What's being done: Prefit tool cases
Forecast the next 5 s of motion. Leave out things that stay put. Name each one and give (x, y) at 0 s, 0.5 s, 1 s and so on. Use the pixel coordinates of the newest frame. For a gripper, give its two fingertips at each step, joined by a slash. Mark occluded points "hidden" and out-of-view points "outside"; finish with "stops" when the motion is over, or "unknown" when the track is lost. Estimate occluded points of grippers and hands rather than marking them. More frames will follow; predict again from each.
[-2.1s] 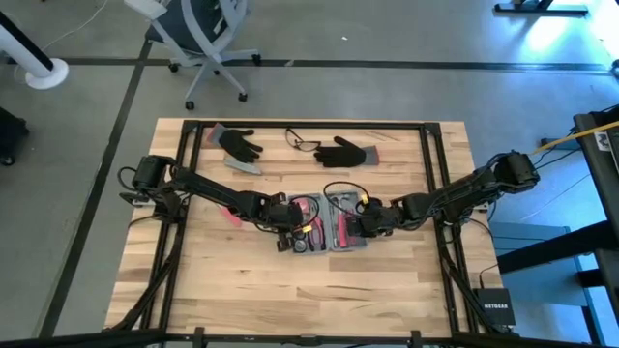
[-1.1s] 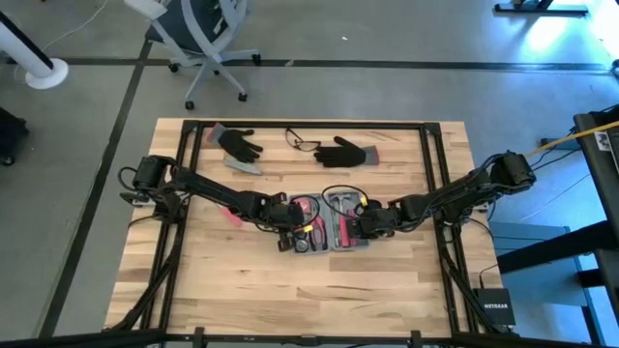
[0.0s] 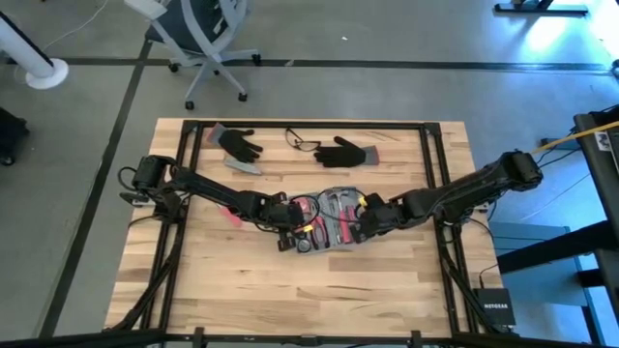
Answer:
robot's left gripper: (296, 225)/(296, 225) (296, 226)/(296, 226) (295, 226)/(295, 226) (295, 226)/(295, 226) (295, 227)/(295, 227) (293, 227)/(293, 227) (292, 221)/(292, 222) (252, 204)/(257, 211) (228, 215)/(240, 215) (226, 218)/(237, 214) (233, 214)/(238, 212)
robot's right gripper: (362, 229)/(363, 228) (358, 240)/(358, 240) (358, 235)/(358, 235) (358, 237)/(358, 237) (356, 232)/(356, 232) (357, 230)/(357, 230) (367, 210)/(367, 210) (367, 207)/(370, 206) stops

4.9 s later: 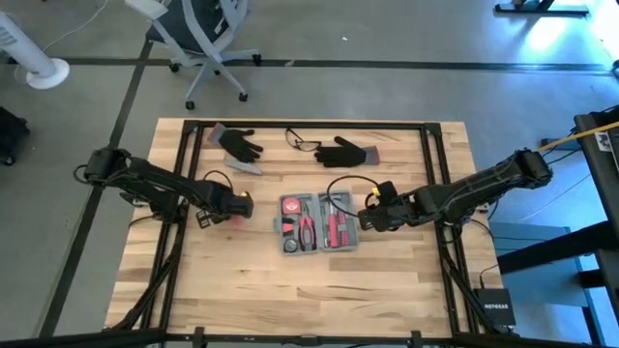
pink-handled screwdriver: (227, 208) (243, 203) (255, 193) (267, 184) (279, 174) (282, 175) (289, 177) (293, 181) (316, 197) (340, 212) (349, 220)
robot's left gripper: (229, 216)/(237, 212) (251, 211)/(255, 212) (277, 207)/(278, 209) (286, 194)/(287, 196) (282, 184)/(282, 186) (285, 182)/(285, 184) (293, 187)/(294, 188) (293, 183)/(293, 185) (284, 182)/(284, 185) (260, 180)/(266, 185) (264, 186)/(271, 191)
robot's right gripper: (365, 211)/(371, 209) (360, 214)/(366, 212) (325, 191)/(327, 191) (294, 184)/(296, 182) (287, 180)/(288, 177) (284, 178)/(286, 175) (284, 182)/(285, 179) (284, 181)/(285, 180) (291, 173)/(292, 172) (341, 211)/(342, 211) (349, 221)/(351, 221)

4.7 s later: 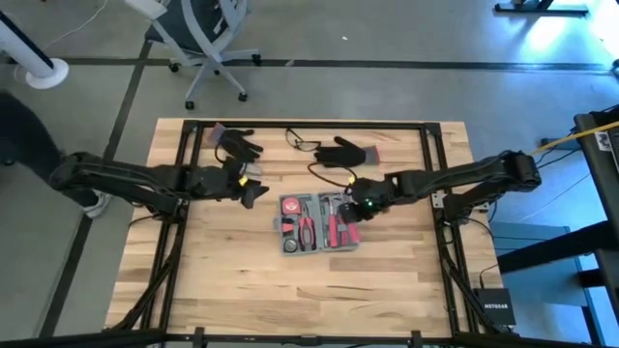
robot's left gripper: (261, 184)/(268, 189) (263, 186)/(271, 192) (263, 186)/(271, 191) (263, 186)/(271, 192) (277, 201)/(283, 207) (292, 210)/(293, 210) (305, 222)/(305, 222) (304, 221)/(304, 221) (303, 222)/(303, 222) (303, 219)/(303, 219) (281, 211)/(281, 211)
robot's right gripper: (345, 219)/(347, 219) (348, 221)/(350, 221) (346, 222)/(351, 222) (347, 224)/(357, 224) (353, 218)/(361, 217) (359, 217)/(359, 217) (362, 222)/(362, 222) (357, 222)/(357, 222) (360, 224)/(360, 224) (361, 224)/(361, 224) (372, 215)/(372, 215)

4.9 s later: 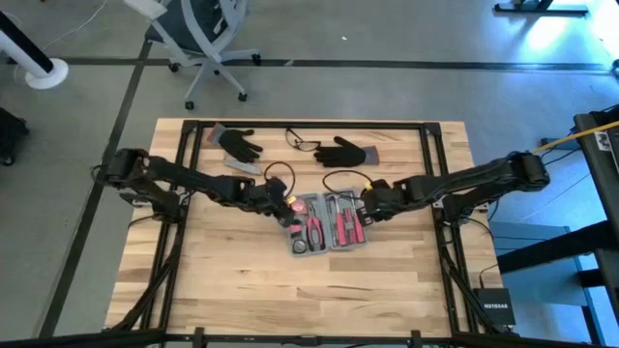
gray plastic tool case: (326, 222) (325, 222) (324, 222) (325, 222) (326, 222) (326, 221) (323, 221) (320, 221) (313, 218) (307, 216) (308, 217)
pink-handled screwdriver: (357, 220) (356, 220) (355, 220) (355, 220) (356, 220) (355, 220) (349, 221) (343, 221) (333, 222) (322, 223) hidden
robot's left gripper: (291, 211)/(291, 211) (270, 218)/(270, 218) (285, 219)/(285, 219) (286, 217)/(286, 217) (288, 216)/(288, 216) (289, 212)/(289, 212) (286, 215)/(286, 215) (286, 219)/(286, 219) (292, 211)/(292, 211) (295, 206)/(295, 206) (298, 212)/(298, 212)
robot's right gripper: (370, 216)/(370, 216) (371, 218)/(371, 218) (364, 221)/(364, 221) (361, 220)/(361, 220) (362, 221)/(362, 221) (362, 222)/(362, 222) (357, 222)/(357, 222) (350, 223)/(350, 223) (339, 225)/(339, 225) (329, 220)/(329, 220) (337, 210)/(337, 210)

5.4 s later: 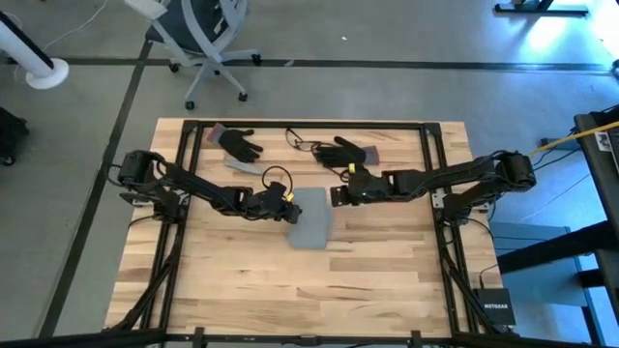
gray plastic tool case: (309, 217) (311, 218) (309, 218) (308, 217) (305, 218) (304, 222) (302, 223) (298, 226) (293, 229) (289, 232) (287, 235)
robot's left gripper: (301, 212)/(301, 212) (302, 211)/(302, 211) (306, 216)/(306, 216) (304, 217)/(304, 217) (293, 225)/(293, 225) (295, 227)/(295, 227) (297, 229)/(297, 229) (298, 233)/(298, 233) (297, 237)/(297, 237) (294, 238)/(294, 238) (291, 230)/(291, 230)
robot's right gripper: (335, 197)/(335, 197) (322, 218)/(322, 218) (325, 219)/(325, 219) (322, 212)/(322, 212) (338, 209)/(338, 209) (337, 225)/(337, 225) (315, 223)/(315, 223) (327, 220)/(327, 220) (321, 229)/(321, 229) (305, 229)/(305, 229) (311, 226)/(311, 226)

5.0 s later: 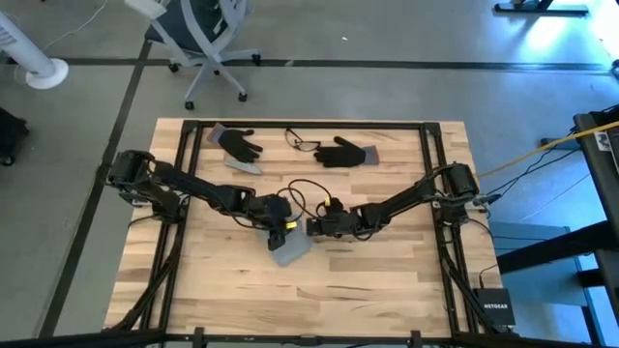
gray plastic tool case: (287, 235) (284, 230) (281, 226) (283, 224) (301, 232) (303, 233) (302, 239) stops
robot's left gripper: (291, 230)/(291, 230) (271, 210)/(271, 210) (245, 215)/(245, 215) (271, 210)/(271, 210) (291, 213)/(291, 213) (305, 225)/(305, 225) (303, 228)/(303, 228) (300, 236)/(300, 236) (301, 238)/(301, 238) stops
robot's right gripper: (311, 226)/(311, 226) (313, 219)/(313, 219) (312, 220)/(312, 220) (320, 228)/(320, 228) (343, 221)/(343, 221) (340, 221)/(340, 221) (339, 222)/(339, 222) (339, 222)/(339, 222) (330, 241)/(330, 241) stops

